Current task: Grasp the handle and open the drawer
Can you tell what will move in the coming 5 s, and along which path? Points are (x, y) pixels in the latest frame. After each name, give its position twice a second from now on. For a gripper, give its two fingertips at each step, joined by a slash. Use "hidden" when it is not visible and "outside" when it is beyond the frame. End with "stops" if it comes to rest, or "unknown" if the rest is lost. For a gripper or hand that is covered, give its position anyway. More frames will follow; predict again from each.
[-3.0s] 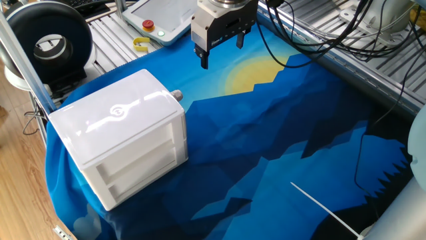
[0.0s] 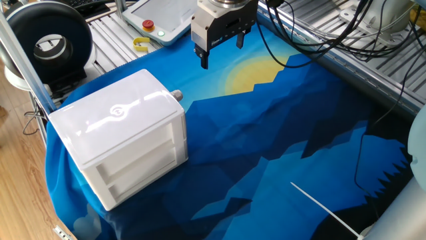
robot gripper: (205, 68)/(240, 47) (205, 68)/(240, 47) (205, 68)/(240, 47) (204, 67)/(237, 47) (203, 64)/(228, 47) (206, 62)/(221, 51) (210, 59)/(214, 56) (210, 59)/(213, 56) (213, 56)/(216, 53) (206, 55)/(208, 52) (202, 58)/(203, 55)

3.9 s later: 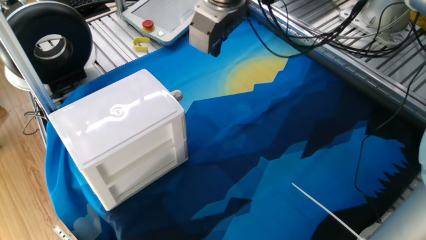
robot gripper: (215, 56)/(218, 53) (207, 55)/(209, 52) (203, 57)/(204, 54) (211, 61)/(210, 58) (207, 66)/(206, 62) (206, 73)/(204, 70) (207, 80)/(205, 77) (209, 85)/(206, 82) (210, 87)/(208, 85) (212, 89)/(209, 87) (213, 90)/(210, 87)

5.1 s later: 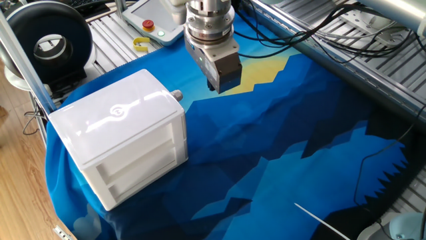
robot gripper: (213, 90)/(210, 87) (212, 88)/(210, 85) (208, 88)/(206, 85) (207, 89)/(204, 86) (208, 87)/(206, 85) (211, 91)/(208, 88) (211, 92)/(208, 90) (207, 92)/(204, 90) (199, 87)/(197, 84) (195, 79)/(193, 77) (191, 78)/(189, 76)

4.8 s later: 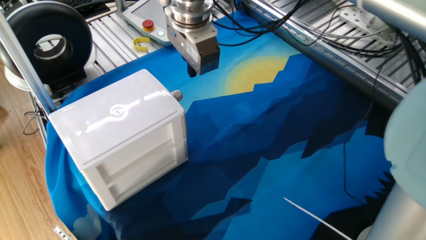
robot gripper: (193, 77)/(190, 74) (189, 81)/(186, 78) (188, 84)/(186, 81) (189, 85)/(186, 83) (188, 90)/(185, 87) (186, 93)/(183, 90) (184, 92)/(181, 89) (183, 90)/(181, 87) (188, 84)/(185, 82) (188, 82)/(185, 79) (188, 80)/(186, 77)

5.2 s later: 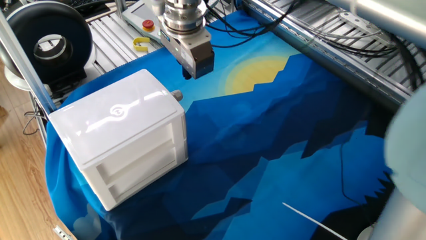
robot gripper: (188, 79)/(186, 76) (185, 80)/(182, 77) (180, 82)/(178, 79) (178, 83)/(176, 81) (181, 86)/(178, 83) (183, 88)/(180, 85) (183, 90)/(178, 86) (186, 94)/(174, 82) (186, 101)/(171, 84) stops

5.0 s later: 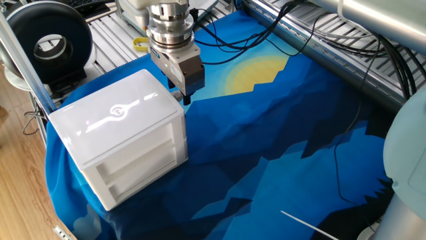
robot gripper: (187, 104)/(171, 87) (188, 107)/(172, 90) (190, 108)/(175, 91) (190, 109)/(174, 92) (189, 111)/(173, 94) (188, 113)/(173, 95) (186, 112)/(174, 97) (184, 110)/(176, 100) (182, 108)/(176, 102) stops

